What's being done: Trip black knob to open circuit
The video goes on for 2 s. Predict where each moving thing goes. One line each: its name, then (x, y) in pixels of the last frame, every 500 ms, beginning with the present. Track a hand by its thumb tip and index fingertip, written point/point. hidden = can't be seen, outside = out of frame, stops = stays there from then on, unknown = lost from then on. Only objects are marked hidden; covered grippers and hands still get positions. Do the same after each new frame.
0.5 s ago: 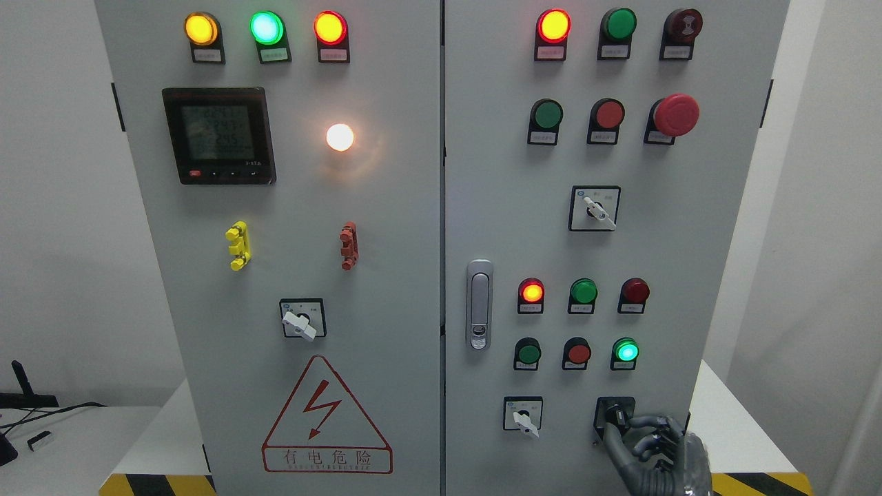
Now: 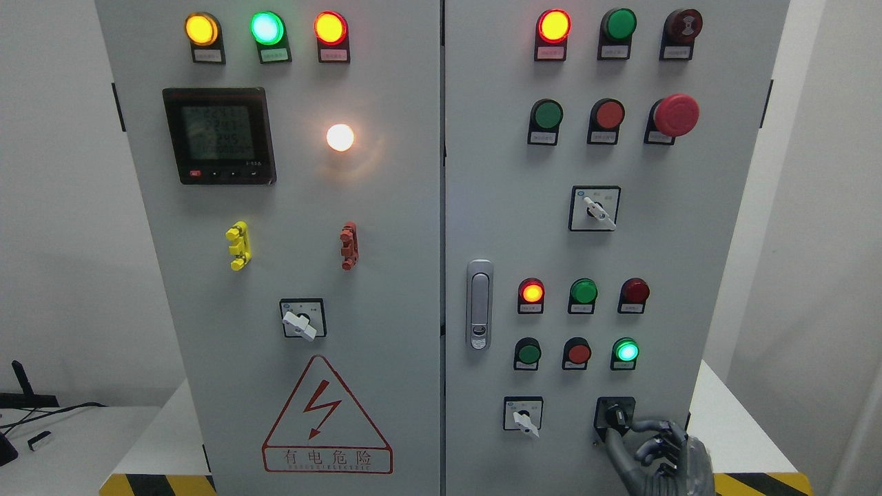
dark grey robot hand: (609, 430)/(630, 424) (621, 455)/(642, 447) (624, 495)/(644, 479) outside outside

